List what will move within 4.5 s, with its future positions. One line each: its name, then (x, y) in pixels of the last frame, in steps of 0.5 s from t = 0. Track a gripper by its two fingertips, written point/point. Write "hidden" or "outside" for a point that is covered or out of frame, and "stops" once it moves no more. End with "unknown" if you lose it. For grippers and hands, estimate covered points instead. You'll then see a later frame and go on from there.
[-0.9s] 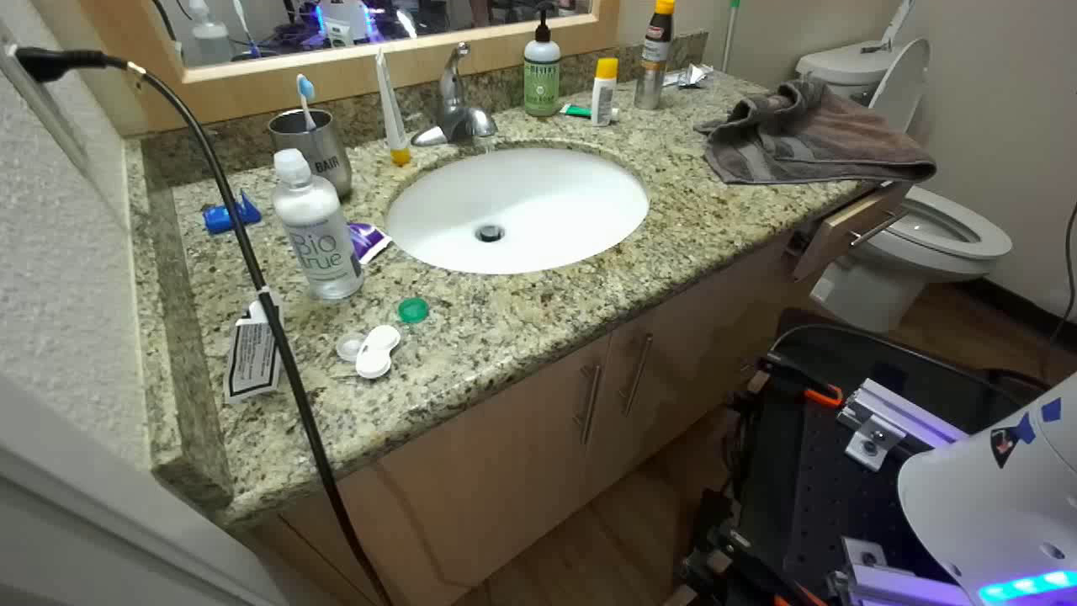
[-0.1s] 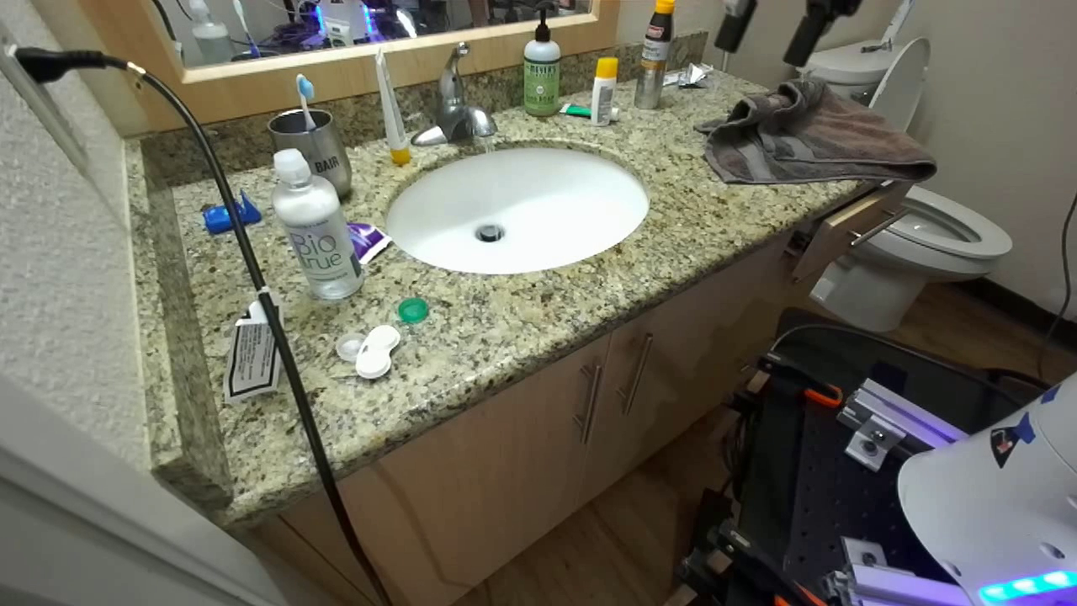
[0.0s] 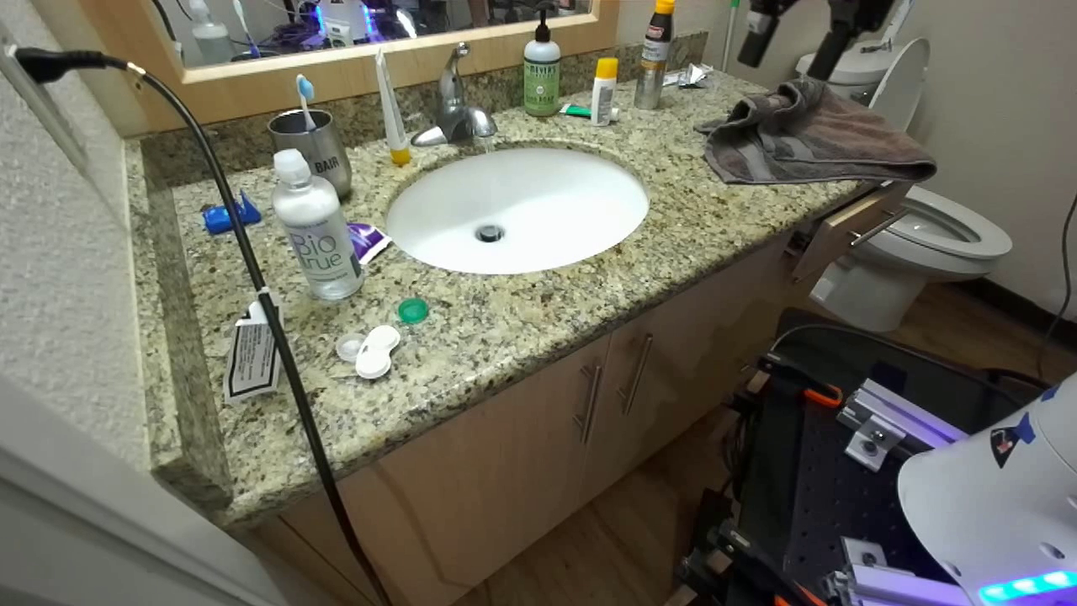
gripper: (809, 75)/(748, 64) (864, 99)/(795, 81) (900, 122)/(821, 107) (979, 169)/(897, 152) (965, 175)/(887, 156) (979, 229)/(911, 207) (996, 246)/(932, 223) (963, 234)/(909, 208) (933, 240)/(880, 214) (925, 238)/(870, 214)

